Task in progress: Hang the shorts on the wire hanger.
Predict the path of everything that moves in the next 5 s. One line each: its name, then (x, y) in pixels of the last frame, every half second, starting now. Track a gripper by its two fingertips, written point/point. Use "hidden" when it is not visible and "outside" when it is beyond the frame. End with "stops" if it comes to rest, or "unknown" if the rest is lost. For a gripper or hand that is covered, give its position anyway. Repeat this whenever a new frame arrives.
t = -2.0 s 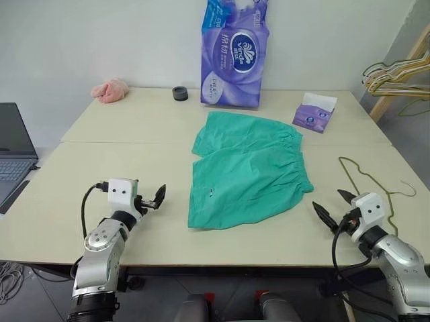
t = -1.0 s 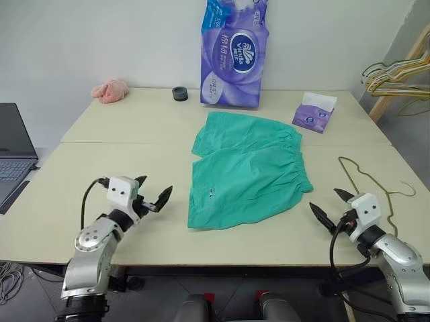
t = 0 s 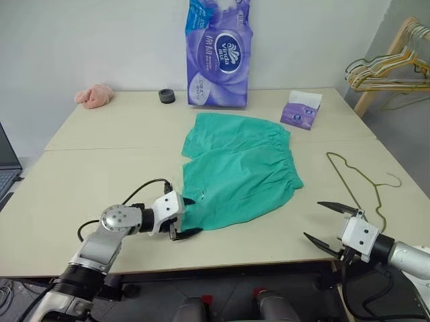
green shorts: (236, 169) (238, 164) (237, 149) (235, 151) (234, 152) (231, 153) (225, 168) (221, 201) (228, 213) (229, 218) (232, 221)
olive green wire hanger: (361, 185) (359, 184) (352, 180) stops
left gripper: (196, 203)/(203, 229) (209, 201)/(212, 210) (209, 149)/(209, 151) (207, 154)/(207, 156) (205, 158)/(206, 160) (202, 168)/(202, 170) (189, 229)/(190, 231) (177, 286)/(177, 289) (165, 291)/(164, 294) (165, 298)/(162, 306) (180, 284)/(169, 315)
right gripper: (303, 232)/(317, 203) (301, 213)/(315, 186) (288, 199)/(298, 176) (279, 199)/(287, 179) (271, 195)/(279, 178) (273, 187)/(278, 176) (276, 182)/(277, 179) (286, 219)/(286, 216) (298, 249)/(297, 245) (301, 261)/(299, 254) (306, 274)/(296, 250)

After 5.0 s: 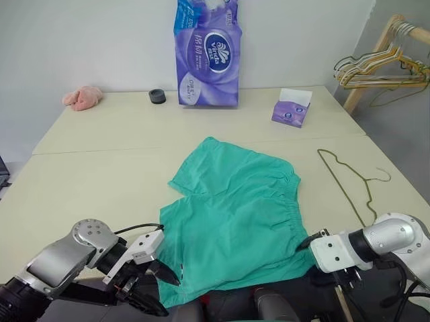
olive green wire hanger: (351, 180) (351, 180) (352, 180) (346, 177) (345, 177) (341, 178) (338, 136) (285, 117) (249, 131) (241, 131) (238, 139)
left gripper: (180, 284)/(169, 315) (213, 207)/(212, 240) (231, 172)/(236, 205) (238, 181)/(241, 215) (241, 182)/(243, 217) (237, 178)/(243, 209) (199, 131)/(214, 148) (188, 140)/(198, 156) (200, 158)/(208, 178) (202, 162)/(206, 172) (206, 174)/(208, 177)
right gripper: (306, 274)/(296, 250) (303, 211)/(308, 178) (349, 184)/(372, 180) (356, 208)/(375, 203) (362, 213)/(370, 210) (369, 213)/(372, 209) (376, 170)/(378, 167) (337, 114)/(338, 111) (300, 123)/(301, 119) (292, 121)/(293, 117) (288, 125)/(289, 121)

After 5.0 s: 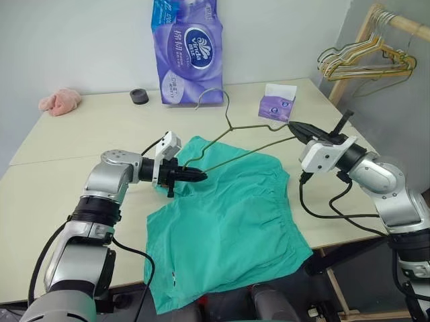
olive green wire hanger: (238, 139) (231, 137) (240, 161) (243, 170) (244, 173) (243, 175) (243, 172) (241, 160) (256, 161) (302, 163) (337, 179)
left gripper: (206, 174)/(208, 177) (203, 174)/(204, 176) (202, 183)/(202, 185) (203, 185)/(202, 188) (203, 186)/(202, 189) (202, 187)/(202, 189) (203, 181)/(203, 184) (199, 166)/(199, 171) (189, 155)/(191, 172) (195, 148)/(199, 163) (202, 148)/(207, 162)
right gripper: (288, 125)/(289, 121) (284, 174)/(294, 150) (285, 189)/(291, 164) (282, 195)/(285, 172) (279, 195)/(282, 183) (279, 195)/(281, 191) (280, 194)/(281, 190) (280, 186)/(281, 182) (290, 194)/(291, 191) (322, 207)/(323, 204) (344, 233)/(345, 231)

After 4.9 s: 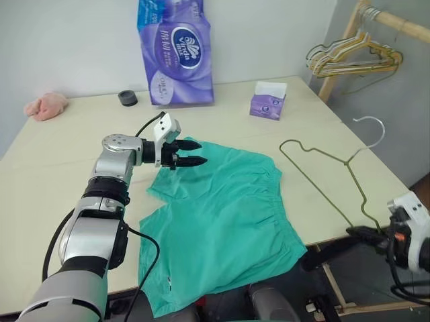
green shorts: (218, 225) (213, 226) (208, 227) (207, 226) (208, 224) (207, 222) (206, 222) (205, 222) stops
olive green wire hanger: (339, 176) (327, 187) (315, 198) (303, 203) (291, 189) (277, 176) (258, 171) (245, 173) (239, 176) (237, 177) (236, 172)
left gripper: (202, 146)/(208, 160) (202, 155)/(206, 170) (203, 164)/(204, 180) (201, 169)/(201, 186) (200, 166)/(201, 184) (198, 148)/(201, 166) (199, 124)/(202, 148) (218, 150)/(214, 176) (211, 160)/(213, 183) (210, 175)/(214, 183) (210, 175)/(214, 178)
right gripper: (346, 231)/(347, 228) (335, 243)/(336, 240) (324, 256)/(325, 253) (311, 261)/(312, 258) (290, 239)/(292, 237) (283, 223)/(285, 220) (285, 210)/(287, 207) (282, 202)/(283, 198) (279, 200)/(280, 196) (278, 197)/(279, 193) (303, 204)/(311, 176)

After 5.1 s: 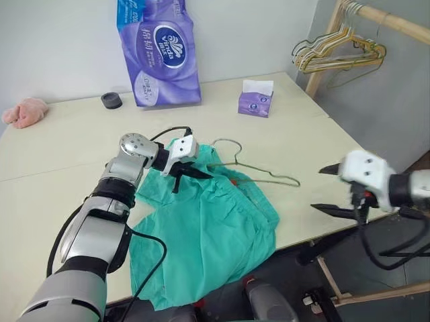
green shorts: (202, 223) (194, 222) (190, 221) (194, 220) (215, 214) (234, 210) (241, 209) (245, 208) (234, 208) stops
olive green wire hanger: (236, 170) (229, 154) (225, 143) (226, 139) (229, 130) (230, 148) (235, 160) (239, 170) (244, 172) stops
left gripper: (210, 174)/(214, 177) (204, 164)/(206, 166) (200, 157)/(202, 160) (201, 155)/(203, 157) (205, 150)/(207, 153) (204, 161)/(206, 164) (202, 168)/(204, 171) (196, 166)/(197, 169) (195, 156)/(202, 166) stops
right gripper: (310, 205)/(318, 172) (269, 208)/(284, 188) (242, 209)/(261, 199) (251, 202)/(262, 198) (282, 188)/(287, 186) (302, 192)/(316, 186) (314, 191)/(328, 184) (312, 182)/(325, 175) (270, 179)/(279, 172) (256, 190)/(266, 167) (287, 209)/(298, 191)

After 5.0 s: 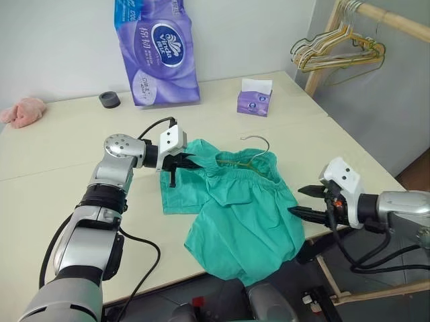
green shorts: (235, 208) (235, 208) (234, 208) (232, 206) (240, 203) (270, 197) (317, 187) (366, 176) (393, 170) (402, 170) (411, 171)
olive green wire hanger: (244, 173) (244, 173) (243, 173) (242, 169) (255, 164) (299, 157) (336, 151) hidden hidden hidden hidden
left gripper: (196, 156)/(204, 168) (196, 155)/(204, 167) (196, 153)/(204, 165) (194, 147)/(202, 162) (186, 138)/(198, 158) (202, 123)/(212, 141) (255, 114)/(265, 135) (305, 124)/(314, 151) (334, 123)/(343, 154) (342, 109)/(353, 142) (350, 95)/(363, 130)
right gripper: (287, 209)/(298, 191) (273, 205)/(288, 187) (261, 203)/(278, 188) (259, 198)/(270, 192) (271, 193)/(282, 189) (312, 189)/(322, 186) (343, 186)/(353, 183) outside outside outside outside

